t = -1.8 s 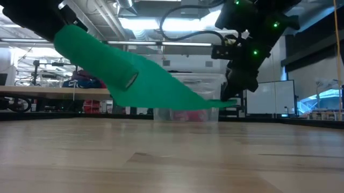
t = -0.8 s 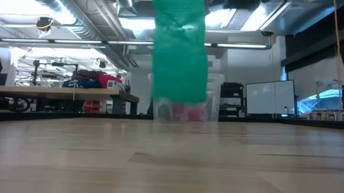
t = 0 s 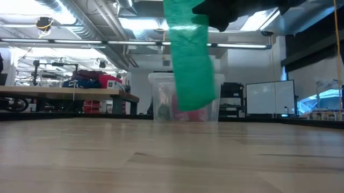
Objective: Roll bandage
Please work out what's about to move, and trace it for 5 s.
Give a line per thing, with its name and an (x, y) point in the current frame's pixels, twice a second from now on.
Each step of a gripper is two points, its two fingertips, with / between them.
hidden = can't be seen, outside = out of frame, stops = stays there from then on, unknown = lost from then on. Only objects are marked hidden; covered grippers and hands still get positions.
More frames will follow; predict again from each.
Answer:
green bandage roll: (190, 54) (189, 53) (188, 54) (194, 54) (199, 51) (196, 45) (195, 29) (177, 8) (184, 11) (189, 12) (188, 18)
robot's left gripper: outside outside outside outside outside outside outside (163, 14)/(163, 15) (170, 17)/(170, 17) (175, 15)/(175, 15) (175, 4)/(175, 4)
robot's right gripper: (191, 12)/(191, 21) (190, 23)/(190, 24) (195, 28)/(193, 33) (195, 35)/(195, 35) (200, 29)/(200, 29) (199, 16)/(199, 16) outside outside outside outside (183, 33)/(184, 34)

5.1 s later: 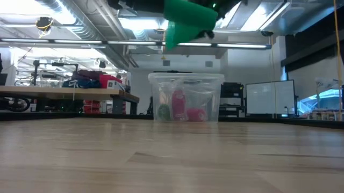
green bandage roll: (188, 19) (182, 50) (163, 73) (155, 82) (154, 40) (160, 31) (163, 30) (176, 25) (189, 18) (188, 8) (193, 26)
robot's left gripper: (174, 8)/(174, 8) (164, 41)/(163, 41) (147, 74)/(147, 73) (151, 74)/(151, 73) outside outside outside outside outside outside outside
robot's right gripper: (181, 44)/(183, 46) (181, 64)/(184, 69) (169, 55)/(173, 64) (183, 43)/(185, 51) (212, 5)/(208, 17) (183, 3)/(182, 17) outside/(170, 4) outside outside outside outside

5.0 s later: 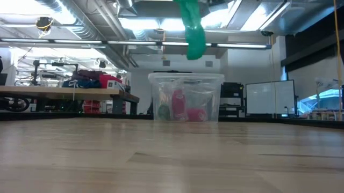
green bandage roll: (193, 26) (182, 27) (170, 28) (158, 29) (153, 31) (155, 32) (161, 30) (186, 32) (165, 35) (156, 33) (152, 32)
robot's right gripper: outside (174, 12)/(174, 12) (173, 7)/(173, 15) (184, 8)/(183, 17) (174, 4)/(175, 12) outside outside outside outside/(168, 1) outside (176, 2)/(175, 12)

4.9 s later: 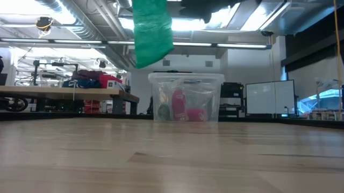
green bandage roll: (152, 32) (152, 35) (154, 34) (172, 32) (173, 31) (174, 30) (178, 22) (154, 3) (163, 2) (171, 1) (177, 5)
robot's left gripper: outside outside outside outside outside outside outside (140, 3)/(140, 3) (154, 23)/(154, 23) (160, 14)/(160, 15) outside
robot's right gripper: (180, 5)/(179, 13) (170, 9)/(171, 19) (152, 16)/(155, 21) (171, 25)/(171, 25) (172, 29)/(172, 29) (173, 20)/(173, 20) outside outside outside outside outside

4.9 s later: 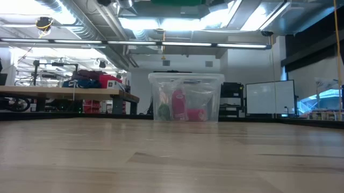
green bandage roll: (177, 1) (173, 25) (169, 49) (168, 68) (168, 82) (170, 67) (173, 23) (171, 18) (171, 17) (171, 9) (170, 1)
robot's left gripper: outside outside (153, 27)/(152, 28) (153, 68)/(153, 68) (155, 66)/(155, 66) (154, 62)/(154, 62) outside outside outside outside outside
robot's right gripper: outside (163, 25)/(166, 32) (164, 62)/(171, 73) (165, 64)/(174, 74) (165, 56)/(174, 67) (177, 46)/(186, 54) (204, 8)/(206, 19) (194, 14)/(193, 27) (183, 4)/(181, 13) (179, 7)/(178, 7) outside

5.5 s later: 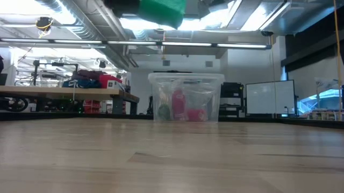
green bandage roll: (162, 11) (163, 13) (172, 1) (174, 5) (172, 3) (168, 2) hidden (154, 7) (154, 10) (160, 11) (161, 9)
robot's left gripper: (148, 12)/(148, 12) (147, 18)/(147, 17) outside outside outside outside outside outside outside outside outside
robot's right gripper: outside outside outside outside outside outside outside outside (171, 7)/(173, 11) (192, 10)/(192, 15) (172, 11)/(172, 19)

